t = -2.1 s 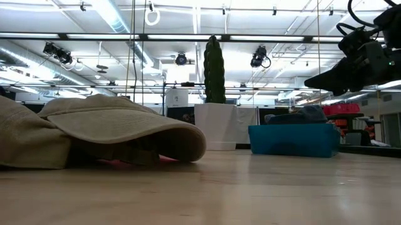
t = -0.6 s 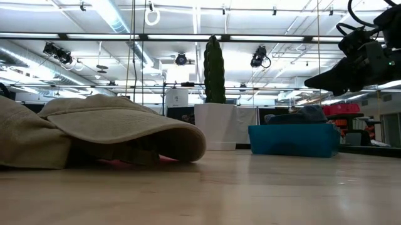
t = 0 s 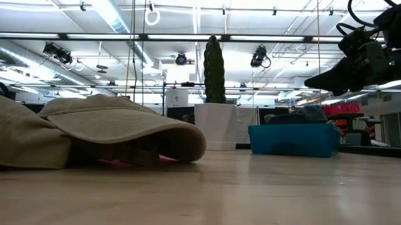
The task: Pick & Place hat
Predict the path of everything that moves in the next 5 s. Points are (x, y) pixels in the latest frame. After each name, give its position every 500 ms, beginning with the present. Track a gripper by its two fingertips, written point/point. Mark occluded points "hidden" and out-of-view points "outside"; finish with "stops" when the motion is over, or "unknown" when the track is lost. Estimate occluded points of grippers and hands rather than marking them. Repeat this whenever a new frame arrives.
tan baseball cap: (9, 133) (19, 133) (22, 135) (28, 131) (128, 34) (165, 35) (202, 36) (186, 28) (170, 19) (152, 20) (128, 55)
tan baseball cap: (122, 130) (129, 131) (132, 131) (149, 137) (210, 131) (218, 137) (226, 142) stops
robot's left gripper: outside outside outside outside outside outside outside outside outside outside (102, 10)/(103, 10)

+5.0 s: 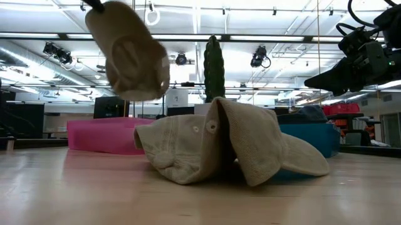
tan baseball cap: (128, 55) (125, 74) (123, 83) (132, 95) (149, 119) (149, 119) (149, 119) (149, 120) (145, 115) (136, 98) (127, 81)
robot's left gripper: (102, 10)/(103, 10) (108, 28)/(108, 28) (107, 41)/(107, 41) (121, 40)/(122, 40) (129, 40)/(129, 39) (146, 49)/(144, 49) (155, 69)/(153, 66) (159, 99)/(157, 99) (154, 103)/(154, 103) (144, 65)/(144, 64) (134, 50)/(134, 50)

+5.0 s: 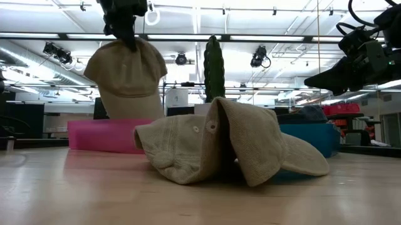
tan baseball cap: (127, 81) (132, 80) (133, 83) (129, 91) (113, 114) (112, 120) (112, 125) (112, 127) (113, 125) (113, 123) (118, 116)
robot's left gripper: (134, 50)/(134, 50) (138, 49)/(139, 48) (143, 43)/(144, 42) (145, 63)/(146, 62) (120, 96)/(121, 95) (117, 117)/(118, 117) (111, 138)/(112, 138) (113, 149)/(114, 149) (112, 142)/(114, 144) (116, 129)/(118, 130) (133, 103)/(136, 103)

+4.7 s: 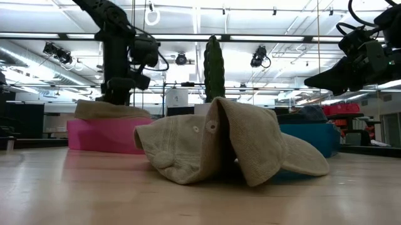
tan baseball cap: (113, 122) (122, 112) (119, 115) (117, 118) (115, 121) (115, 124) (116, 128) stops
robot's left gripper: (118, 121)/(120, 121) (140, 97)/(143, 96) (111, 93)/(113, 96) (125, 88)/(128, 88) (135, 100)/(138, 102) (139, 122)/(143, 126) (134, 139)/(139, 142) (137, 102)/(142, 101) (158, 55)/(154, 47) (180, 61)/(170, 59) (216, 47)/(204, 49)

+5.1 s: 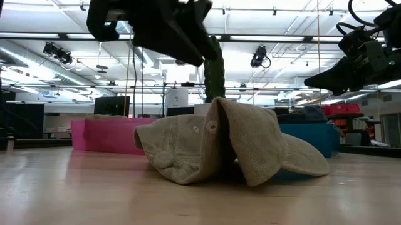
tan baseball cap: (226, 142) (226, 142) (226, 142) (232, 145) (228, 136) (214, 117) (192, 99) (157, 83) (148, 85) (139, 111) (143, 115)
robot's left gripper: (218, 56)/(204, 62) (245, 78)/(227, 87) (246, 111)/(227, 117) (249, 120)/(230, 125) (257, 128)/(256, 128) (234, 120)/(234, 120) (206, 75)/(206, 75) (158, 73)/(159, 73) (146, 75)/(146, 76) (140, 104)/(140, 105) (141, 112)/(142, 112)

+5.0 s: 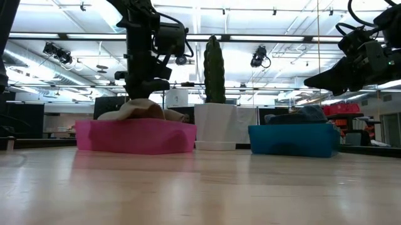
tan baseball cap: (143, 115) (143, 114) (143, 114) (143, 114) (147, 116) (140, 117) (141, 116) (141, 116) (139, 124) (139, 123) (140, 118)
robot's left gripper: (141, 112)/(142, 112) (144, 102)/(149, 104) (149, 80)/(150, 80) (130, 101)/(130, 101) (143, 116)/(143, 116) (129, 133)/(129, 133) (151, 99)/(151, 99) (136, 101)/(136, 101) (126, 136)/(126, 136) (134, 124)/(135, 124) (154, 97)/(155, 97)

